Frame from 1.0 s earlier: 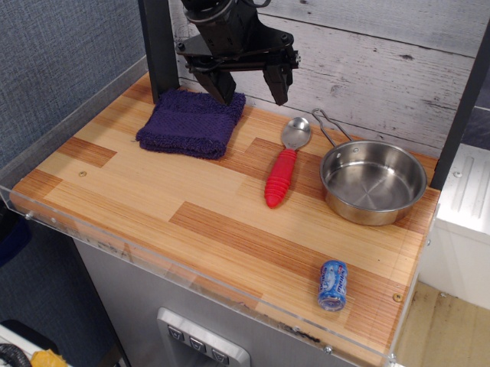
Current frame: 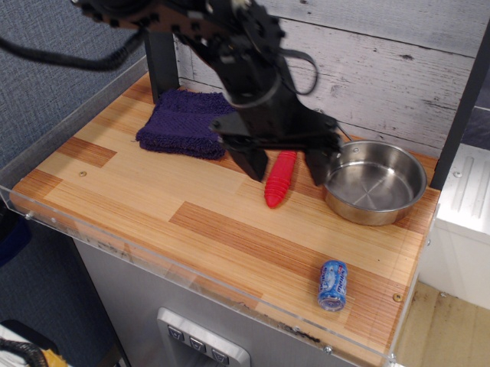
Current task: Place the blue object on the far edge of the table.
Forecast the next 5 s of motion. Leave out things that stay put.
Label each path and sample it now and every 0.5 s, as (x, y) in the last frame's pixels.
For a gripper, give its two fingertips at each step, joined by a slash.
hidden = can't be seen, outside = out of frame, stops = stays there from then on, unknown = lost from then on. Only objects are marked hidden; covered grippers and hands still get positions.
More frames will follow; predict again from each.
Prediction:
small blue gum container: (333, 285) (333, 285) (333, 285) (328, 285) (327, 285) (308, 201) (241, 134) (206, 116) (171, 99) (142, 103) (121, 109)
black robot gripper: (259, 180)/(319, 185) (288, 241)/(354, 250) (289, 287)/(354, 304) (307, 289)/(348, 301) (310, 288)/(347, 300) (290, 205)/(326, 213) (225, 138)/(258, 142) (192, 122)/(222, 123) (158, 105)/(187, 105) (129, 110)/(157, 110) (108, 117)/(136, 117)

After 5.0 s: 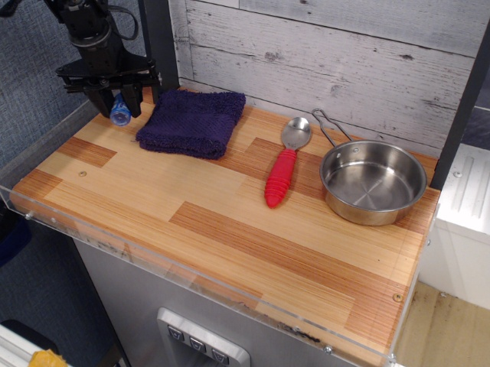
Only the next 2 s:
small blue gum container: (121, 109) (112, 125) (106, 136) (104, 140) (111, 139)
black robot gripper: (108, 117)/(136, 117) (99, 132)/(127, 132) (90, 142)/(124, 138) (86, 143)/(132, 138) (90, 123)/(140, 116)

